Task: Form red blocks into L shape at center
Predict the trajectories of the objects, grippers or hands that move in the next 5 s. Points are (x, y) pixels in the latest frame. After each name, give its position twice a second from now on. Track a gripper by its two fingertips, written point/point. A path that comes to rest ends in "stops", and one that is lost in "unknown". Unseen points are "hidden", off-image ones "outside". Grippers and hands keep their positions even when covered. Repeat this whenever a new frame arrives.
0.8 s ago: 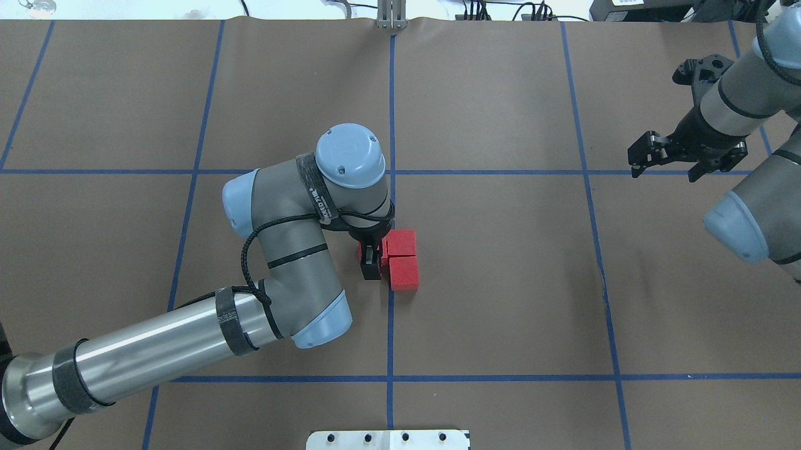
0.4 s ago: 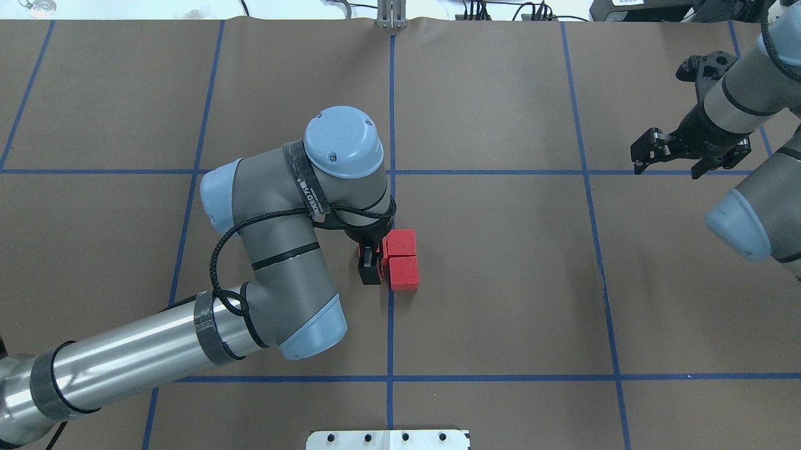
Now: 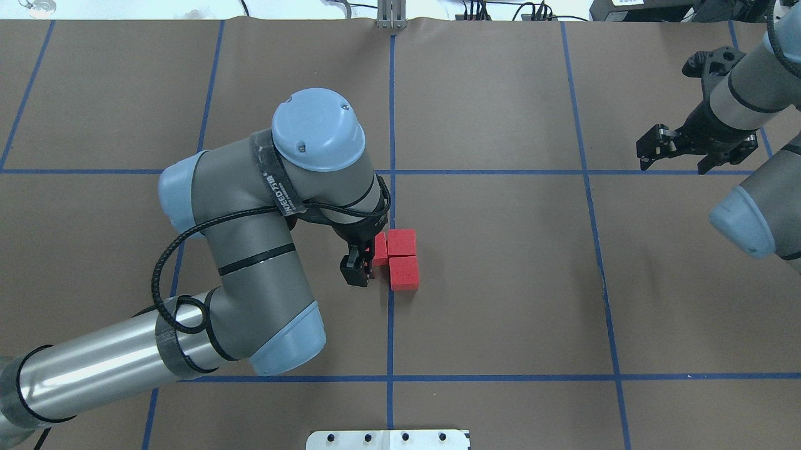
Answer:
robot's left gripper: (369, 273)/(381, 223) (282, 252)/(326, 211) (175, 175)/(234, 160) (80, 111)/(140, 111) outside/(33, 85) outside outside outside outside outside outside
robot's right gripper: (645, 166)/(698, 169) (693, 147)/(748, 154) (785, 153)/outside outside outside outside outside outside outside outside outside

